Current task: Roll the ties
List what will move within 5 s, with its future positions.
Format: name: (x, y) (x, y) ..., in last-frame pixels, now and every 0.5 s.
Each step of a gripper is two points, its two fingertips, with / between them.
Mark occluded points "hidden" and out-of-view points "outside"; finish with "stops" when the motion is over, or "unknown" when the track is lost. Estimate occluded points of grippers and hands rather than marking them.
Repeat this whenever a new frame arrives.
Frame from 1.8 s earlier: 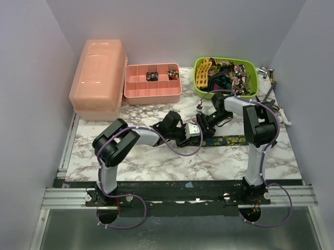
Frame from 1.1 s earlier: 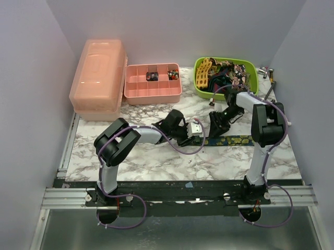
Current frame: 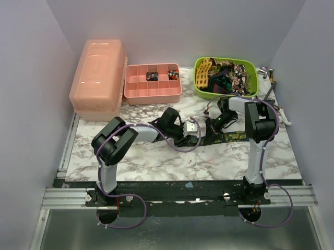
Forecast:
navy tie with yellow flowers: (233, 137) (233, 137) (233, 137) (233, 137) (232, 138) (232, 139) (231, 139) (230, 140) (230, 142) stops
robot's left gripper: (190, 140)/(191, 144) (191, 139)/(191, 144) (191, 138)/(192, 145) (189, 136)/(191, 147) (197, 139)/(198, 144) (194, 139)/(195, 143) (193, 137)/(195, 145) (195, 135)/(197, 146) (200, 139)/(202, 143) (198, 138)/(199, 143) (197, 134)/(198, 139)
robot's right gripper: (205, 144)/(206, 144) (197, 136)/(202, 138) (196, 141)/(196, 141) (199, 143)/(199, 143) (199, 142)/(200, 142) (196, 134)/(200, 137) (198, 140)/(198, 140) (204, 142)/(204, 142) (203, 141)/(204, 141) (208, 139)/(209, 139) (206, 143)/(207, 143)

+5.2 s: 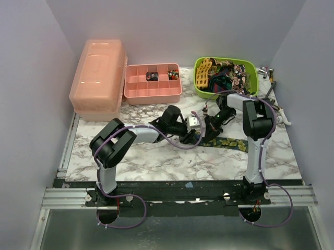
navy tie with yellow flowers: (228, 143) (228, 140) (227, 137) (227, 137) (225, 134) (225, 134) (225, 134) (223, 137) (220, 136) (218, 132) (218, 133)
robot's left gripper: (197, 136)/(198, 140) (193, 138)/(193, 142) (193, 138)/(194, 143) (192, 135)/(194, 146) (193, 129)/(195, 144) (201, 133)/(202, 142) (200, 136)/(200, 141) (195, 138)/(195, 143) (190, 139)/(192, 144) stops
robot's right gripper: (205, 141)/(206, 142) (201, 136)/(205, 137) (196, 138)/(199, 140) (200, 141)/(200, 141) (202, 140)/(202, 140) (203, 141)/(203, 141) (204, 142)/(206, 143) (208, 139)/(210, 139) (211, 148)/(212, 148) (204, 136)/(209, 137) (193, 137)/(196, 138)

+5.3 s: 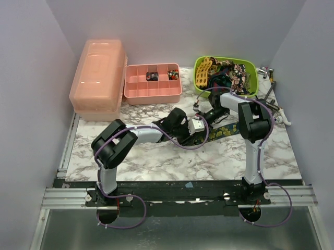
robot's right gripper: (194, 138)/(194, 138) (197, 142)/(197, 142) (198, 142)/(198, 142) (208, 112)/(220, 109) (201, 128)/(213, 132) (194, 136)/(200, 140) (194, 139)/(197, 141) (196, 139)/(196, 139) (200, 140)/(200, 140) (197, 139)/(197, 139) (200, 135)/(201, 135)

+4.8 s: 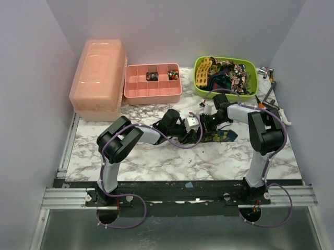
robot's right gripper: (197, 137)/(197, 137) (201, 139)/(202, 140) (201, 140)/(202, 140) (199, 134)/(204, 136) (195, 132)/(200, 134) (199, 136)/(199, 136) (201, 136)/(201, 137) (206, 133)/(208, 133) (206, 138)/(207, 138) (204, 135)/(208, 136) (198, 132)/(203, 135)

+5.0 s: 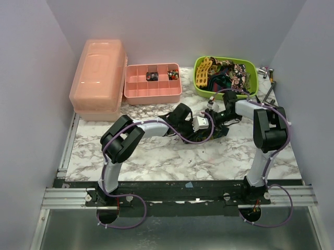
robot's left gripper: (195, 137)/(196, 142) (195, 135)/(197, 142) (196, 132)/(199, 141) (200, 133)/(203, 139) (199, 136)/(200, 140) (199, 135)/(201, 140) (199, 135)/(201, 140) (199, 136)/(200, 141) (198, 133)/(201, 143) (200, 131)/(205, 142) (203, 134)/(205, 139)
robot's right gripper: (198, 133)/(202, 135) (201, 135)/(201, 135) (205, 136)/(205, 136) (205, 136)/(205, 136) (209, 128)/(213, 129) (204, 132)/(209, 136) (202, 130)/(206, 133) (204, 133)/(204, 133) (209, 135)/(209, 135) (211, 137)/(211, 137) (207, 136)/(207, 136)

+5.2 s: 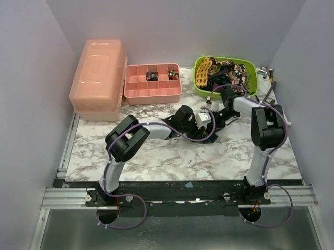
robot's right gripper: (206, 134)/(207, 134) (211, 139)/(211, 139) (210, 139)/(210, 139) (207, 133)/(213, 135) (203, 130)/(208, 133) (205, 134)/(205, 134) (207, 134)/(207, 134) (211, 129)/(220, 134) (206, 132)/(212, 138) (204, 134)/(209, 139) (206, 134)/(206, 134)

